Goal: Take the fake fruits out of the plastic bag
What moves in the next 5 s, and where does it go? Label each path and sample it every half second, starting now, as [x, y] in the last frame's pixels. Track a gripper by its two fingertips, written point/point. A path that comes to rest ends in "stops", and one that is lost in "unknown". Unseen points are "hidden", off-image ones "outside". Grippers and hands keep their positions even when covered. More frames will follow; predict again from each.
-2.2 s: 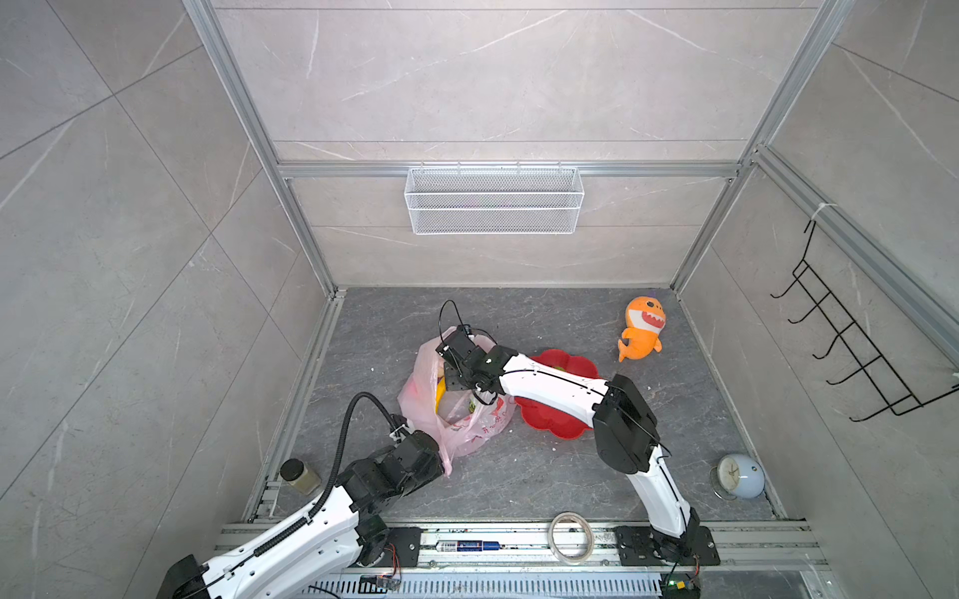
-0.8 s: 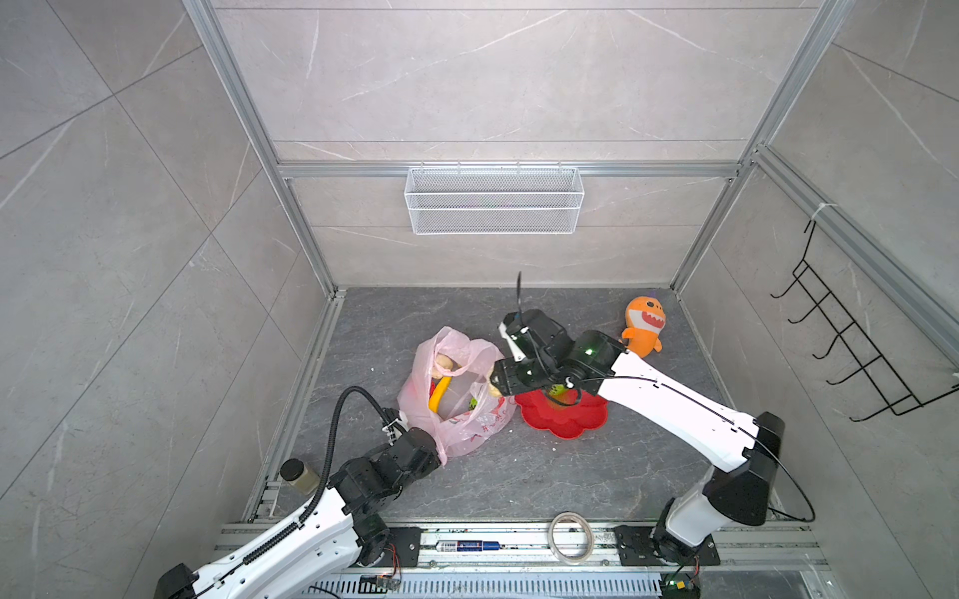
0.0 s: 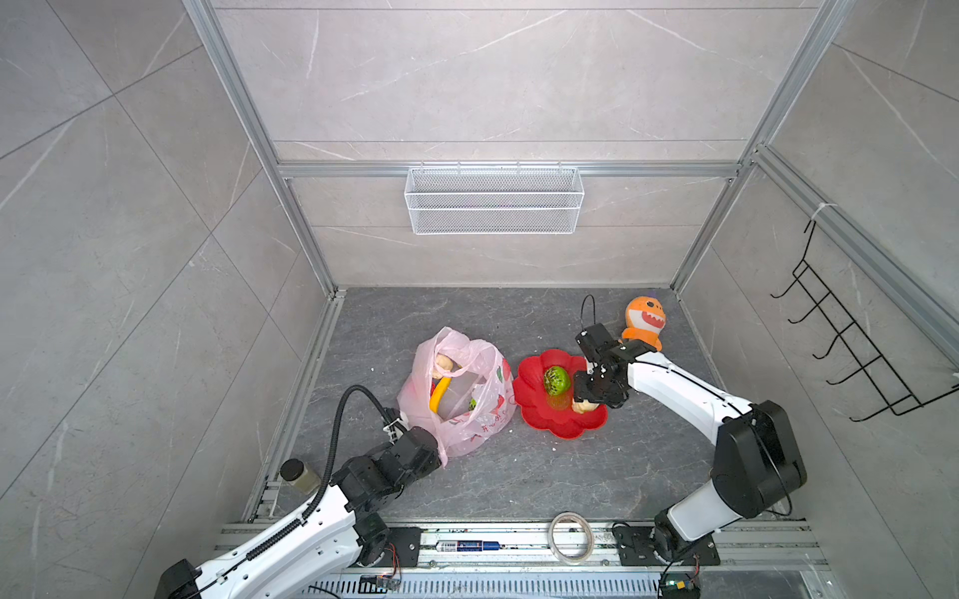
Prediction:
robot's left gripper: [429, 450]/[429, 450] [427, 451]/[428, 450] [426, 452]/[427, 452] [426, 452]/[427, 452] [430, 450]/[431, 450] [433, 461]/[433, 461] [422, 470]/[423, 470] [417, 456]/[417, 456] [403, 457]/[403, 457] stops
robot's right gripper: [576, 397]/[598, 398] [569, 398]/[590, 400] [567, 400]/[590, 401] [567, 397]/[596, 399] [546, 371]/[571, 370] [439, 399]/[459, 390] [445, 408]/[462, 401] [450, 404]/[467, 398] [428, 404]/[444, 398] [408, 402]/[431, 393] [399, 398]/[424, 388]

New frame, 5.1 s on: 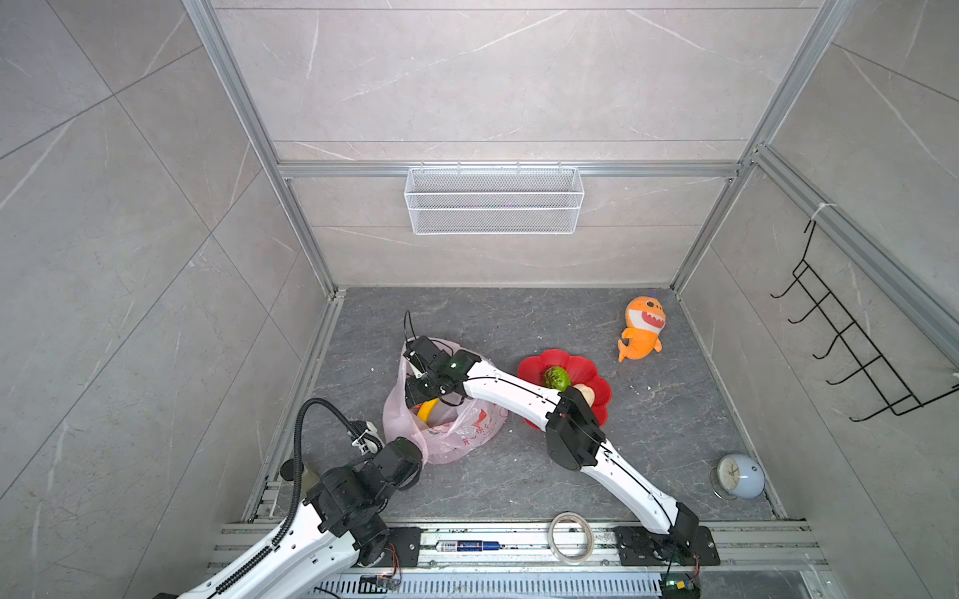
red apple: hidden hidden hidden [420, 392] [428, 392] [437, 387] [459, 376] [529, 364] [572, 359] [580, 365] [579, 369]
robot's right gripper: [400, 398]/[426, 389] [403, 401]/[427, 392] [406, 401]/[426, 394] [414, 399]/[432, 391] [424, 406]/[442, 398] [424, 391]/[443, 383] [447, 394]/[467, 384] [534, 363]/[555, 361] [565, 361]/[585, 361] [570, 365]/[590, 365] [570, 372]/[590, 372]

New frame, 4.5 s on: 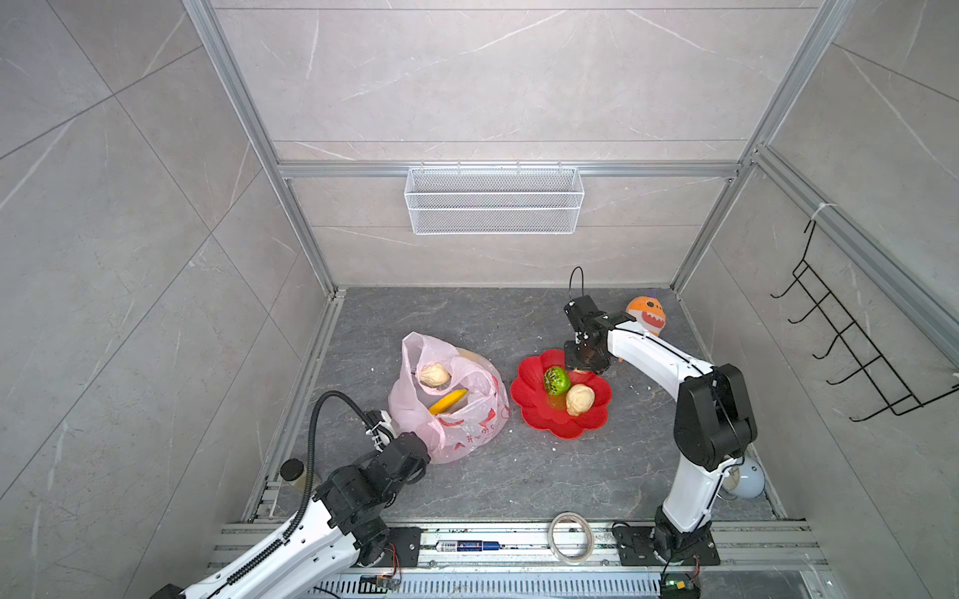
robot's left gripper: [415, 443]/[416, 443] [415, 443]/[416, 443] [415, 443]/[416, 443] [415, 443]/[416, 443] [415, 443]/[415, 442] [411, 449]/[412, 449] [410, 456]/[410, 456] stops
robot's right gripper: [570, 365]/[590, 365] [570, 372]/[590, 372] [568, 375]/[591, 375] [567, 374]/[594, 374] [555, 357]/[583, 356] [464, 373]/[482, 366] [429, 399]/[442, 392] [427, 410]/[438, 404] [426, 395]/[446, 385] [427, 385]/[451, 371] [426, 383]/[449, 366]

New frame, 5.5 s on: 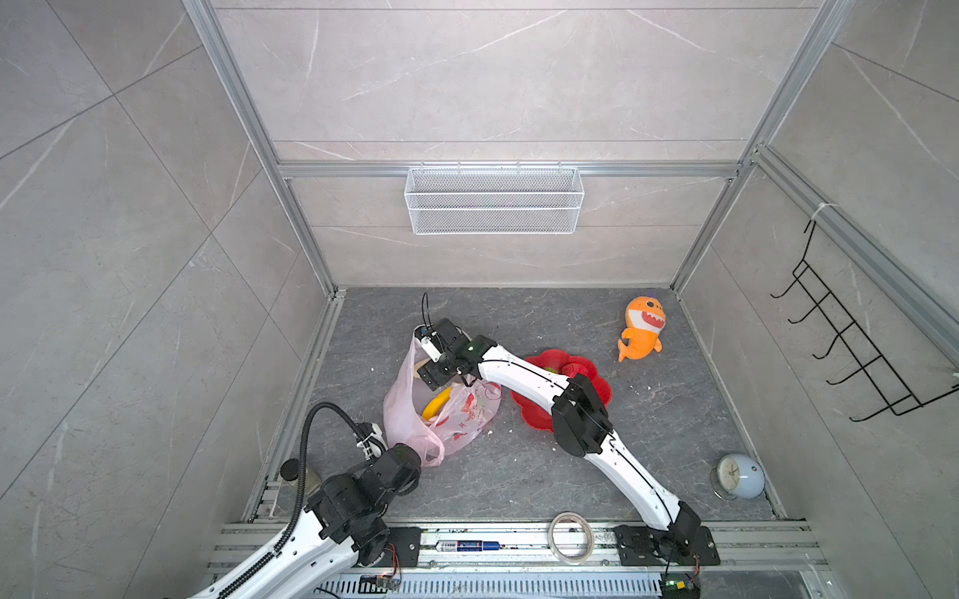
cream pear-shaped fruit: [427, 371] [426, 370] [425, 369] [424, 369] [424, 373] [427, 374] [435, 368] [459, 358] [498, 363] [534, 382] [543, 394]
robot's left gripper: [405, 457]/[405, 457] [405, 457]/[405, 457] [405, 457]/[405, 457] [405, 457]/[405, 457] [405, 447]/[406, 447] [408, 442]/[408, 442] [409, 440]/[409, 440] [412, 437]/[413, 437] stops
robot's right gripper: [423, 378]/[444, 359] [423, 379]/[442, 361] [416, 375]/[434, 359] [418, 373]/[433, 361] [425, 378]/[438, 367] [430, 382]/[443, 370] [440, 376]/[455, 363] [461, 365]/[477, 352] [502, 372]/[521, 361] [538, 389]/[558, 383] [544, 397]/[563, 393]

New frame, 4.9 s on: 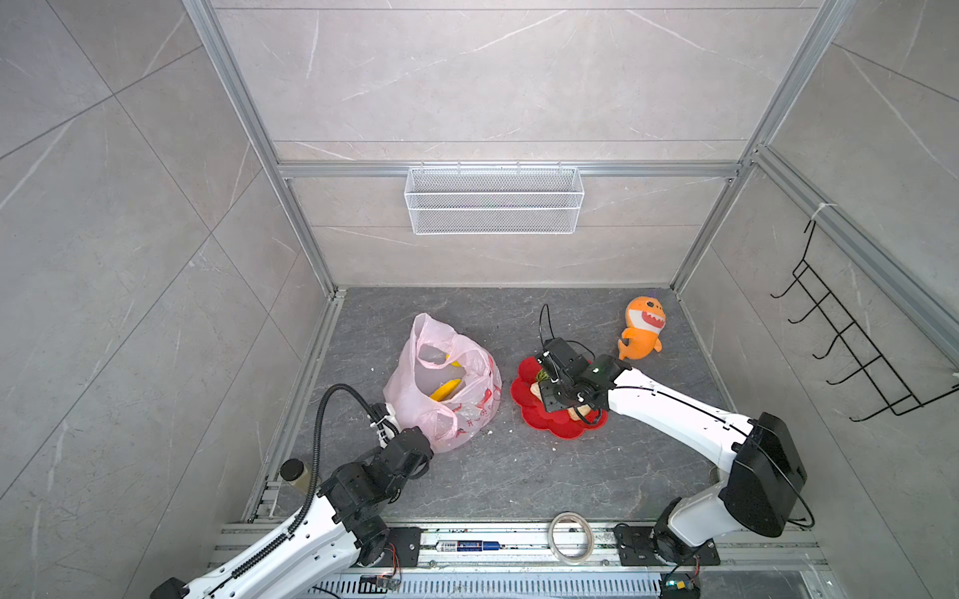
cream pear-shaped fruit: [542, 392] [545, 401] [549, 405] [550, 408] stops
robot's left gripper: [418, 435]/[418, 434] [419, 435]/[419, 435] [419, 436]/[420, 435] [419, 436]/[420, 436] [419, 436]/[420, 436] [426, 444]/[426, 444] [428, 462]/[428, 462] [426, 464]/[426, 464] stops
robot's right gripper: [544, 397]/[564, 392] [545, 408]/[564, 404] [549, 413]/[568, 409] [549, 415]/[570, 411] [548, 415]/[575, 410] [530, 389]/[556, 383] [459, 381]/[476, 374] [428, 393]/[442, 388] [440, 387]/[454, 382] [448, 364]/[465, 360] [449, 362]/[475, 358]

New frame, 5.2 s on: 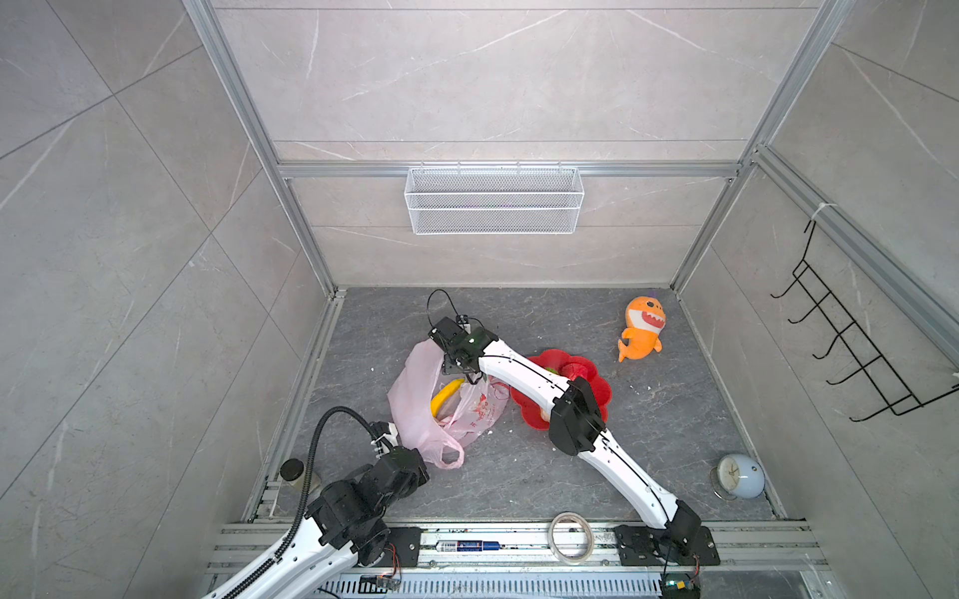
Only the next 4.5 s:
robot's left gripper: [421, 459]/[421, 459] [423, 456]/[423, 456] [424, 454]/[425, 454] [424, 453]/[424, 453] [423, 453]/[423, 453] [422, 442]/[423, 442] stops
robot's right gripper: [451, 362]/[478, 360] [449, 358]/[476, 359] [449, 352]/[474, 354] [451, 348]/[476, 351] [454, 348]/[471, 350] [449, 367]/[465, 367] [443, 365]/[460, 364] [437, 367]/[454, 365] [445, 379]/[462, 375] [439, 382]/[456, 378]

